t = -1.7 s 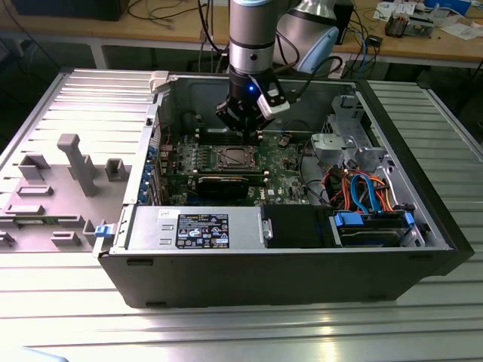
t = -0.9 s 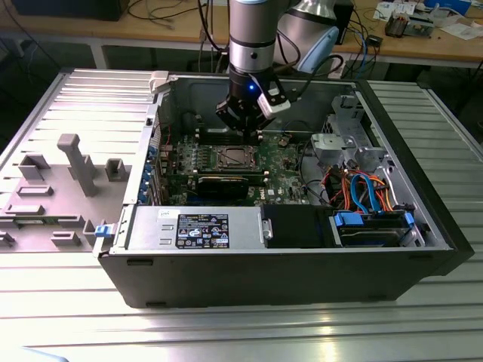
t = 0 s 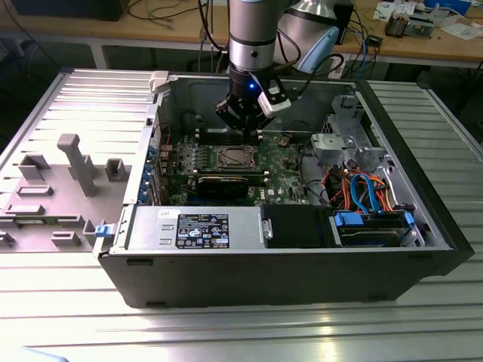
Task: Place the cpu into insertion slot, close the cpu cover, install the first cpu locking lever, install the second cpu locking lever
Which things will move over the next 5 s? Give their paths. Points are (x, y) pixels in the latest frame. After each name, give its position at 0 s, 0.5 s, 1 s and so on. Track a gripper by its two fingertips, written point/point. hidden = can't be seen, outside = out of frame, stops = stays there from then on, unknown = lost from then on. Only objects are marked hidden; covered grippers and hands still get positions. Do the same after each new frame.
gripper: (245, 146)/(245, 146) (245, 146)/(245, 146) (245, 146)/(245, 146) (245, 149)/(245, 149) (244, 148)/(244, 148) (243, 147)/(243, 147) (243, 147)/(242, 147) (243, 150)/(242, 150) (243, 151)/(242, 151) (242, 154)/(242, 154) (241, 158)/(241, 158)

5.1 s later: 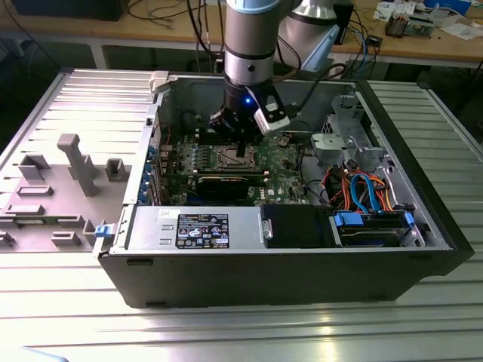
gripper: (240, 159)/(240, 159) (236, 161)/(236, 161) (233, 162)/(233, 162) (231, 163)/(231, 163) (231, 165)/(230, 165) (231, 165)/(230, 165) (231, 165)/(230, 165) (231, 165)/(230, 165) (229, 165)/(229, 165) stops

